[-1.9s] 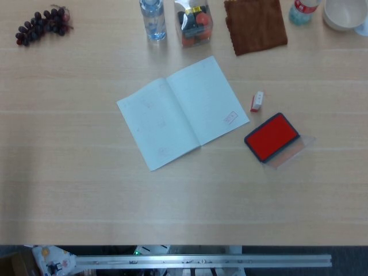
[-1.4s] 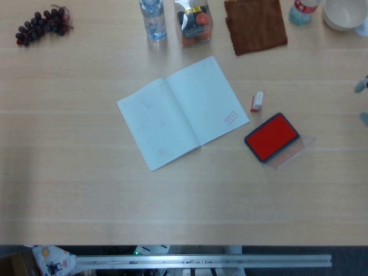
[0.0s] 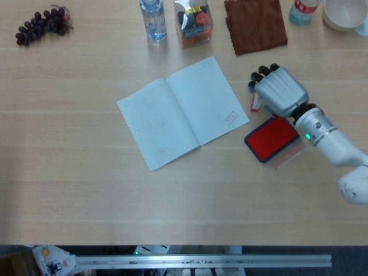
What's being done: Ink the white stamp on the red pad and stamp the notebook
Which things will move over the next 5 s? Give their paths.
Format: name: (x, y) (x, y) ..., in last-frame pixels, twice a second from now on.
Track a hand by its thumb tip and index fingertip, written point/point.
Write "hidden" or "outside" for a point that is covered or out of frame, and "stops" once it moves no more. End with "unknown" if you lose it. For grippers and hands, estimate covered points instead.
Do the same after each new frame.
white stamp with red base: (257, 102) (257, 103) (258, 105) (258, 103) (257, 103) (259, 108) (284, 125) (281, 130) (277, 130) (276, 130) (274, 127)
silver robot hand: (266, 107)/(253, 92) (262, 107)/(251, 93) (264, 108)/(257, 99) (263, 106)/(257, 98) (262, 105)/(256, 98) (264, 110)/(261, 103) (288, 127)/(284, 120) (285, 133)/(280, 125) (281, 133)/(275, 126) (280, 133)/(275, 126) (278, 130)/(273, 123)

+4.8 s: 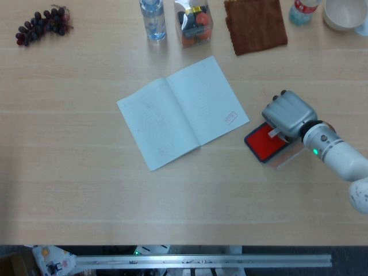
white stamp with red base: (276, 131) (271, 121) (248, 110) (232, 107) (224, 106) (224, 105) (223, 104) (234, 98) (265, 87) (270, 94) (265, 97)
silver robot hand: (280, 134)/(275, 126) (276, 125)/(270, 117) (254, 112)/(249, 104) (237, 108)/(232, 101) (229, 106)/(224, 100) (228, 106)/(223, 99) (228, 105)/(223, 99) (240, 99)/(235, 92) (271, 89)/(266, 81) (275, 95)/(271, 89) (270, 98)/(265, 91)

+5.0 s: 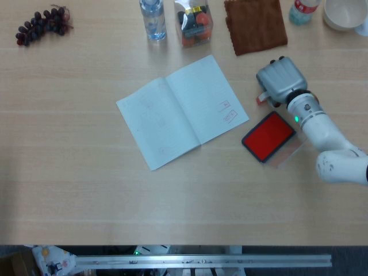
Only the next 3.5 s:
silver robot hand: (270, 98)/(265, 91) (269, 98)/(264, 91) (269, 99)/(262, 90) (272, 97)/(261, 80) (307, 78)/(301, 66) outside outside outside

